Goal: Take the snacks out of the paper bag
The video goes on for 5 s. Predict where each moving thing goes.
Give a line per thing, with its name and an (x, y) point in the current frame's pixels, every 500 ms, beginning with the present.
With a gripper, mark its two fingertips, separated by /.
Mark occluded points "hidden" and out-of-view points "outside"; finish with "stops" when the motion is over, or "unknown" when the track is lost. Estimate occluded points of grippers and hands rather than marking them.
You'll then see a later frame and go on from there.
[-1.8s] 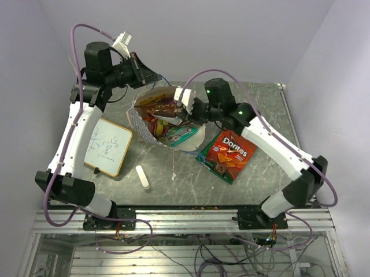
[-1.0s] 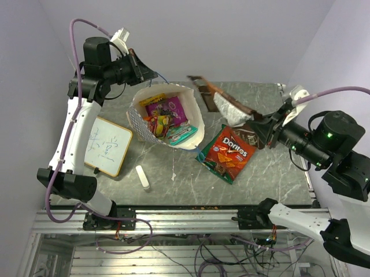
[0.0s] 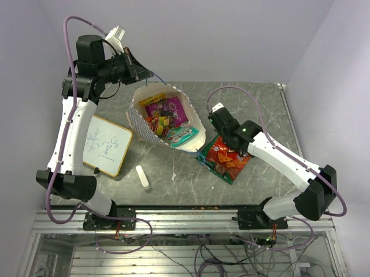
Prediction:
checkered paper bag: (165, 118) (165, 118) (165, 119) (166, 122) (167, 125) (167, 127) (166, 127) (165, 127) (165, 127) (166, 124) (165, 123)
brown Kettle chips bag: (230, 138) (228, 143) (226, 149) stops
teal Fox's candy packet: (182, 135) (182, 134) (182, 134) (183, 136) (183, 138) (182, 139) (182, 140) (182, 140) (182, 139) hidden (176, 120)
robot's left gripper: (152, 74)/(152, 74) (153, 76)/(153, 76) (153, 78)/(153, 78) (154, 85)/(154, 85) (161, 91)/(161, 91) (164, 97)/(164, 97) (165, 94)/(165, 94) (165, 97)/(165, 97) (164, 98)/(164, 98) (164, 98)/(164, 98) (165, 93)/(165, 93)
robot's right gripper: (235, 136)/(237, 135) (225, 150)/(227, 149) (211, 160)/(224, 154) (209, 153)/(229, 148) (209, 145)/(222, 133) (190, 149)/(192, 131) (187, 155)/(181, 139) (185, 148)/(179, 134) (178, 137)/(178, 136) (182, 134)/(181, 133) (187, 120)/(187, 118)

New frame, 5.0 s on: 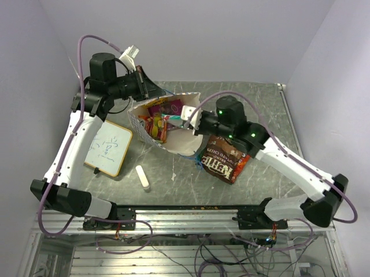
checkered paper bag: (165, 123) (166, 122) (166, 125) (166, 123) (166, 122) (165, 120) (165, 120) (165, 121) (165, 126) (166, 129) (166, 131)
teal Fox's candy packet: (176, 120) (220, 110) hidden hidden hidden (231, 141) (230, 143) (228, 143) stops
robot's left gripper: (165, 93)/(165, 93) (166, 87)/(166, 87) (161, 87)/(161, 87) (162, 87)/(162, 87) (165, 86)/(165, 86) (167, 85)/(167, 85) (168, 85)/(168, 85) (169, 84)/(169, 84) (171, 83)/(171, 83) (171, 82)/(171, 82) (176, 86)/(176, 86)
robot's right gripper: (187, 119)/(187, 118) (228, 111)/(229, 109) (236, 126)/(237, 125) (236, 125)/(237, 124) (229, 133)/(229, 132) (220, 148)/(223, 143) (212, 150)/(220, 138) (196, 136)/(203, 118) (173, 132)/(175, 114) (176, 126)/(177, 109) (176, 122)/(175, 104)

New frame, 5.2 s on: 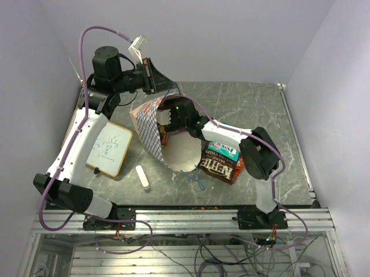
purple candy packet: (172, 118) (174, 118) (176, 119) (177, 127) (180, 135) (182, 142) (181, 141) (181, 141) (180, 140) (176, 138) (179, 131)
orange Fox's fruits packet: (159, 133) (160, 132) (161, 130) (157, 136) (158, 136) (159, 135) (159, 134) (158, 134) (157, 133) (152, 134) (151, 133)
robot's left gripper: (177, 85)/(177, 85) (177, 86)/(177, 86) (175, 84)/(175, 84) (164, 80)/(164, 80) stops
robot's right gripper: (175, 118)/(175, 100) (176, 113)/(177, 105) (176, 112)/(176, 111) (177, 120)/(177, 119) (173, 119)/(173, 118) (173, 132)/(174, 121) (171, 136)/(180, 124) (178, 140)/(189, 128) (179, 138)/(179, 137) (173, 137)/(173, 136) (176, 131)/(176, 130)

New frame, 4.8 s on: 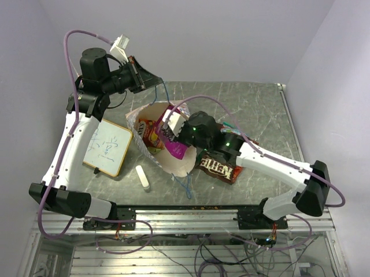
purple candy packet: (173, 132) (189, 127) (233, 126) (224, 138) (228, 139) (227, 145) stops
robot's left gripper: (161, 80)/(161, 80) (160, 81)/(160, 81) (159, 83)/(159, 83) (158, 83)/(158, 83) (159, 82)/(159, 82) (160, 86)/(160, 86) (158, 90)/(158, 90) (161, 91)/(161, 91) (164, 92)/(164, 92) (169, 95)/(169, 95) (176, 102)/(176, 102)
robot's right gripper: (174, 131)/(174, 130) (200, 127)/(201, 126) (239, 124)/(240, 124) (231, 133)/(232, 133) (232, 140)/(233, 140) (227, 149)/(238, 152) (224, 148)/(239, 146) (188, 154)/(199, 145) (164, 148)/(173, 142) (157, 139)/(163, 137) (153, 135)/(167, 131)

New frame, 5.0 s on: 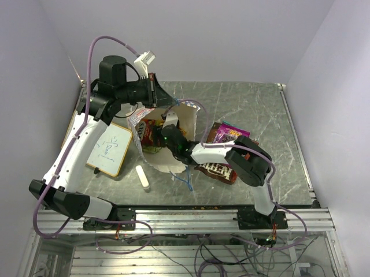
orange Fox's fruits packet: (151, 133) (155, 130) (156, 129) (166, 129) (193, 127) (232, 117) (235, 112) (228, 128) (229, 133) (232, 135) (231, 136)
small green packet: (152, 146) (155, 140) (156, 139) (162, 138) (164, 137) stops
yellow M&M's packet: (176, 129) (172, 125) stops
robot's left gripper: (176, 102)/(176, 102) (176, 103)/(176, 103) (173, 100)/(173, 100) (172, 94)/(172, 94) (173, 92)/(173, 92) (170, 91)/(170, 91) (167, 92)/(167, 92) (167, 92)/(167, 92) (170, 93)/(170, 93) stops
robot's right gripper: (153, 135)/(167, 131) (153, 134)/(159, 132) (157, 132)/(158, 131) (175, 131)/(176, 130) (205, 127)/(206, 126) (241, 120)/(242, 120) (245, 112)/(246, 112) (235, 127)/(236, 128) (239, 137)/(240, 138) (243, 139)/(243, 140) (242, 139)/(247, 142)

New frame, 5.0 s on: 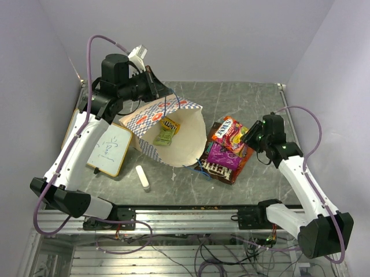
checkered paper bag: (164, 130) (165, 131) (164, 131) (164, 131) (164, 131) (164, 131) (165, 134) (164, 140) (164, 140) stops
small green packet: (164, 136) (164, 136) (164, 136) (164, 136) (164, 136) hidden hidden hidden (187, 147) (211, 132) (227, 127)
yellow M&M's packet: (169, 125) (169, 125) (169, 125) (169, 126) (169, 126) hidden hidden (173, 137) stops
robot's left gripper: (172, 92)/(172, 92) (172, 102)/(172, 102) (171, 106)/(171, 106) (169, 108)/(169, 108) (167, 110)/(167, 110) (167, 111)/(167, 111) (166, 110)/(166, 110) (166, 105)/(166, 105) (167, 101)/(167, 101) (164, 95)/(164, 95) (165, 94)/(165, 94)
robot's right gripper: (242, 138)/(248, 142) (235, 127)/(247, 127) (192, 156)/(196, 140) (178, 156)/(176, 140) (169, 150)/(165, 137) (164, 139)/(163, 132) (165, 129)/(165, 129) (171, 147)/(171, 146) (185, 149)/(185, 148) (219, 128)/(219, 127) (235, 127)/(236, 127)

